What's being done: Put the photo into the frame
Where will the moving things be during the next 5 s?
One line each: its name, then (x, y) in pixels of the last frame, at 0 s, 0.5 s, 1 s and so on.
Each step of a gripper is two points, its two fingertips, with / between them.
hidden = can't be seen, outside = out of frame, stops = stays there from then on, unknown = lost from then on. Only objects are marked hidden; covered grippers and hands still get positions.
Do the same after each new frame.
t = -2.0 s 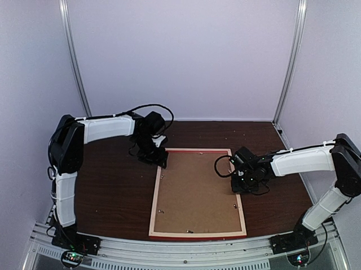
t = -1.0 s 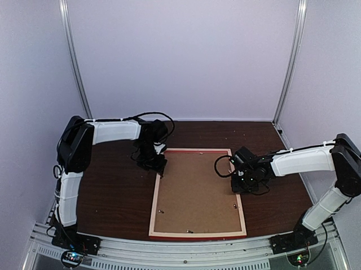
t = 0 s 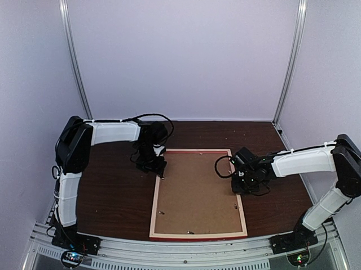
robot's left gripper: (148, 173)/(162, 178) (150, 176)/(165, 180) (151, 174)/(166, 178) (152, 175)/(166, 180) (155, 173)/(167, 177) (157, 173)/(165, 176) (157, 173)/(163, 175) (157, 174)/(163, 175) (154, 173)/(166, 176) (146, 177)/(162, 182) (148, 198)/(164, 208)

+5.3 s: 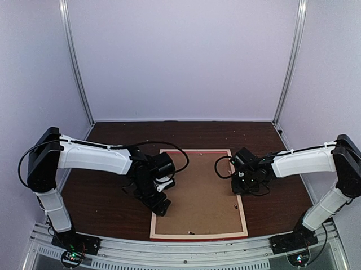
robot's left gripper: (148, 203)/(164, 214) (148, 204)/(163, 215) (151, 205)/(163, 214) (152, 205)/(163, 213) (152, 204)/(165, 214) (152, 204)/(163, 212) (152, 202)/(161, 209) (152, 203)/(161, 209) (151, 202)/(163, 210) (146, 204)/(157, 211) (144, 203)/(156, 210)

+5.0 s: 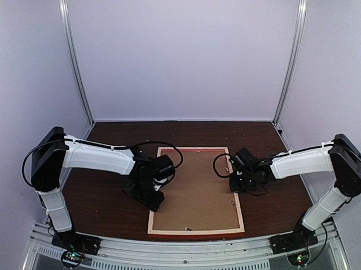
robot's left gripper: (144, 202)/(156, 210) (144, 196)/(156, 204) (144, 193)/(157, 201) (145, 196)/(158, 204) (146, 199)/(159, 207) (145, 199)/(160, 208) (146, 200)/(160, 209) (150, 200)/(166, 209) (150, 201)/(164, 210) (148, 205)/(159, 211) (149, 206)/(157, 211)

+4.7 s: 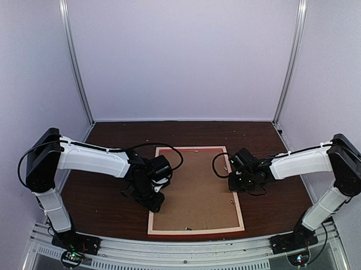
robot's left gripper: (149, 205)/(158, 211) (149, 207)/(156, 211) (149, 205)/(155, 209) (145, 192)/(159, 198) (147, 183)/(157, 185) (150, 184)/(157, 186) (150, 185)/(155, 186) stops
robot's right gripper: (230, 186)/(233, 186) (230, 186)/(233, 186) (230, 186)/(233, 186) (230, 186)/(233, 186) (230, 186)/(233, 186) (229, 187)/(232, 188) (228, 191)/(234, 191) (223, 196)/(236, 195) (224, 207)/(236, 205) (225, 209)/(233, 207) (226, 209)/(232, 208)

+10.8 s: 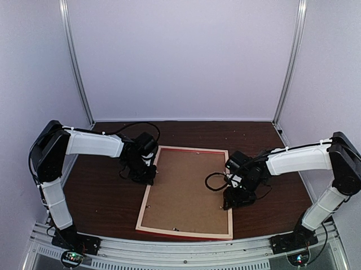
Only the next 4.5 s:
robot's right gripper: (225, 210)/(237, 208) (223, 210)/(237, 208) (220, 208)/(234, 207) (220, 205)/(231, 204) (225, 204)/(231, 204) (225, 204)/(231, 205) (226, 204)/(230, 204) (227, 203)/(231, 203) (226, 201)/(233, 201) (220, 185)/(230, 185)

